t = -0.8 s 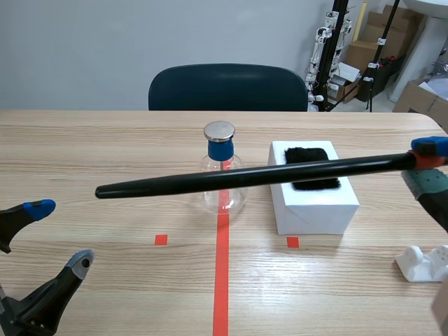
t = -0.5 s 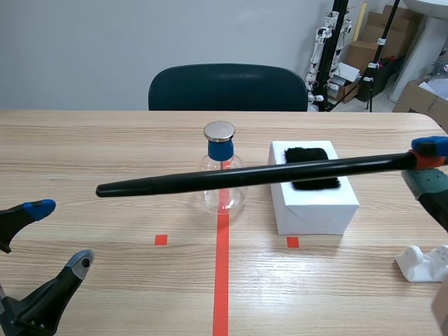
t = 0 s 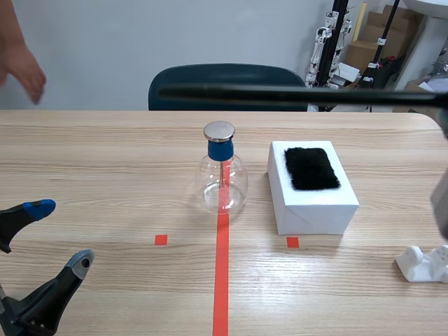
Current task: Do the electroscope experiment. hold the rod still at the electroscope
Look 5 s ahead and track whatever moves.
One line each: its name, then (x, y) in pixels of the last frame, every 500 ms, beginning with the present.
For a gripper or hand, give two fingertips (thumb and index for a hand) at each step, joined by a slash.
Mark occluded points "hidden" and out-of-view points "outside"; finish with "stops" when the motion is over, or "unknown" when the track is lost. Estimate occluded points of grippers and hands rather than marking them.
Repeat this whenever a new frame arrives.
black rod with red band: (316, 97) (320, 80) (325, 63) (307, 78) (296, 96) stops
hand on the left: outside outside outside (32, 66)/(34, 76) (79, 86)/(91, 99) (114, 97)/(130, 110) (120, 93)/(131, 104) (126, 89)/(133, 98) outside outside outside
hand on the right: (1, 85)/(36, 104) (53, 89)/(75, 102) (105, 94)/(114, 101) (138, 84)/(140, 90) (141, 69)/(143, 76) (137, 65)/(140, 72) (136, 68)/(140, 74) (135, 70)/(139, 76) (144, 73)/(145, 78) (120, 87)/(126, 96) (50, 91)/(56, 97)
robot's right gripper: (440, 119)/outside outside (447, 40)/outside (363, 72)/(365, 61) (361, 84)/(361, 74) stops

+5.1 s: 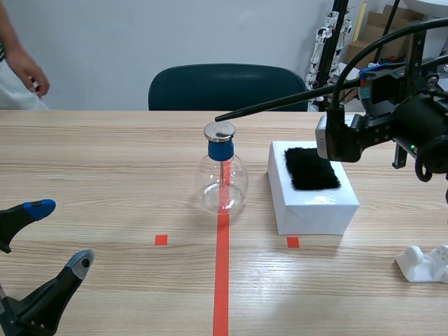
black rod with red band: (297, 98) (300, 87) (328, 81) (387, 117) (378, 155) (366, 167) stops
hand on the right: (34, 92)/(39, 96) (6, 92)/(15, 102) outside outside outside outside outside outside outside outside outside
robot's right gripper: (363, 84)/(364, 74) (368, 71)/(370, 59) (425, 71)/(434, 55) outside outside outside stops

